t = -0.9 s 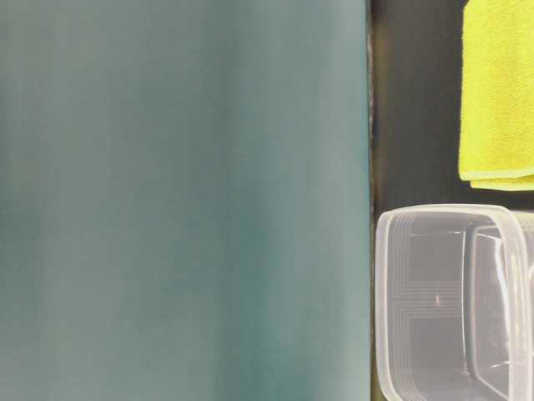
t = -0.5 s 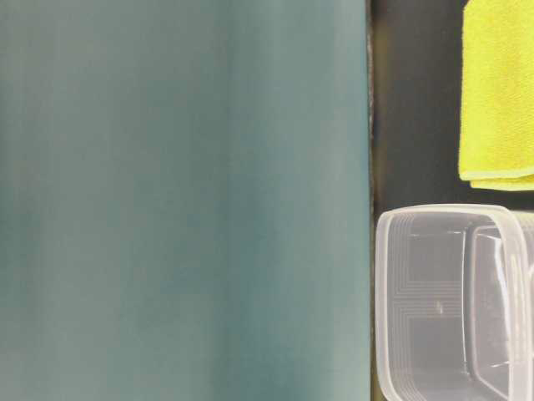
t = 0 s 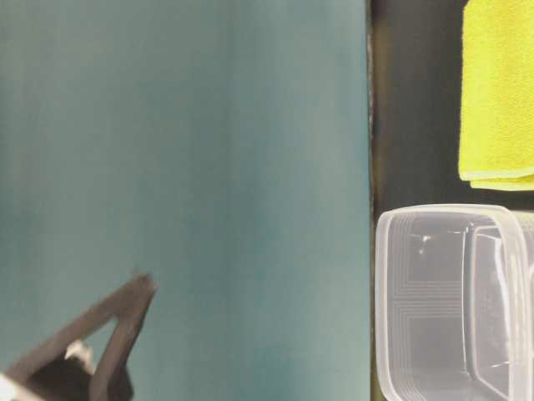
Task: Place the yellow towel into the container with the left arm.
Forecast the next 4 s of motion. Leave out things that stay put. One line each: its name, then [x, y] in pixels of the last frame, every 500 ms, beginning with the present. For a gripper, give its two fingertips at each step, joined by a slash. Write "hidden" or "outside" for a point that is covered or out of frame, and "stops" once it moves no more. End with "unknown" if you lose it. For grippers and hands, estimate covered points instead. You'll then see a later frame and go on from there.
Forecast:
yellow towel: [498, 94] [498, 94] [498, 94] [498, 94] [439, 152] [365, 226] [318, 288] [386, 301] [454, 313]
black robot gripper: [145, 277]/[154, 286] [231, 134]/[232, 145] [402, 48]/[402, 60] [514, 52]/[514, 76] [454, 133]/[456, 153] [356, 228]/[360, 240] [283, 307]/[292, 314] [324, 316]/[344, 334] [364, 325]/[397, 354]

